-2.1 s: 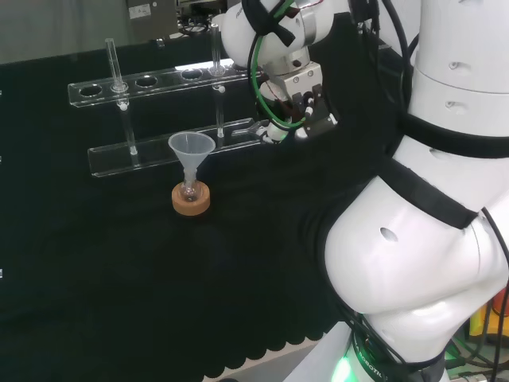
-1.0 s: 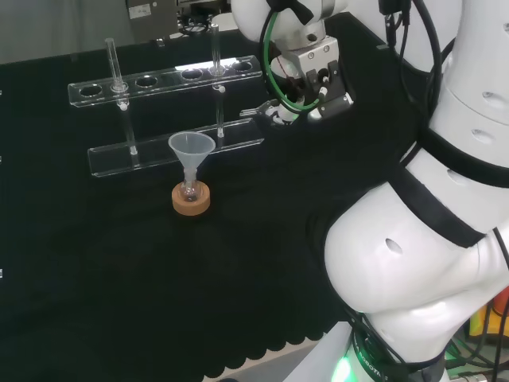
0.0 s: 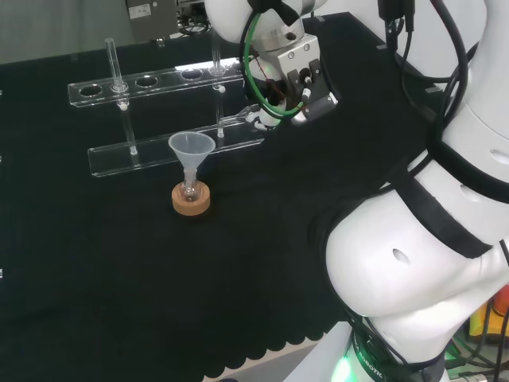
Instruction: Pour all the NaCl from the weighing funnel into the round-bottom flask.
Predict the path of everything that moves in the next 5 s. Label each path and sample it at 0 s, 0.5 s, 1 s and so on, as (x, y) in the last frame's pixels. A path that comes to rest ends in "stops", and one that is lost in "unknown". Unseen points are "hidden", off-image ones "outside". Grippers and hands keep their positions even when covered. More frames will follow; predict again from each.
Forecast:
clear glass weighing funnel: (243, 115) (235, 120) (226, 124) (223, 125) (222, 125) (221, 125) (218, 127) (217, 127) (214, 128) (210, 132) (209, 134)
robot's hand: (260, 118) (247, 120) (242, 124) (240, 124) (237, 122) (237, 120) (231, 119) (234, 117) (230, 115) (228, 118) (226, 119)

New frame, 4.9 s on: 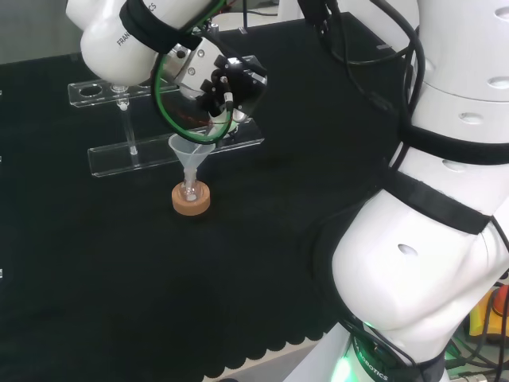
clear glass weighing funnel: (209, 134) (208, 133) (207, 132) (204, 131) (202, 131) (201, 131) (200, 131) (199, 131) (199, 130) (200, 128) (204, 123)
robot's hand: (227, 119) (223, 117) (221, 115) (219, 114) (215, 111) (215, 109) (212, 108) (206, 107) (210, 103) (212, 104) (215, 100)

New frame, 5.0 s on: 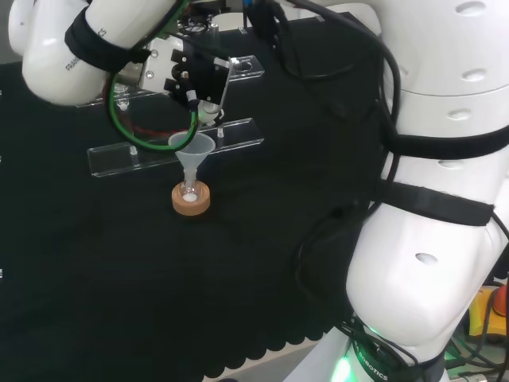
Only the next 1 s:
clear glass weighing funnel: (204, 123) (208, 112) (212, 104)
robot's hand: (215, 100) (219, 96) (226, 94)

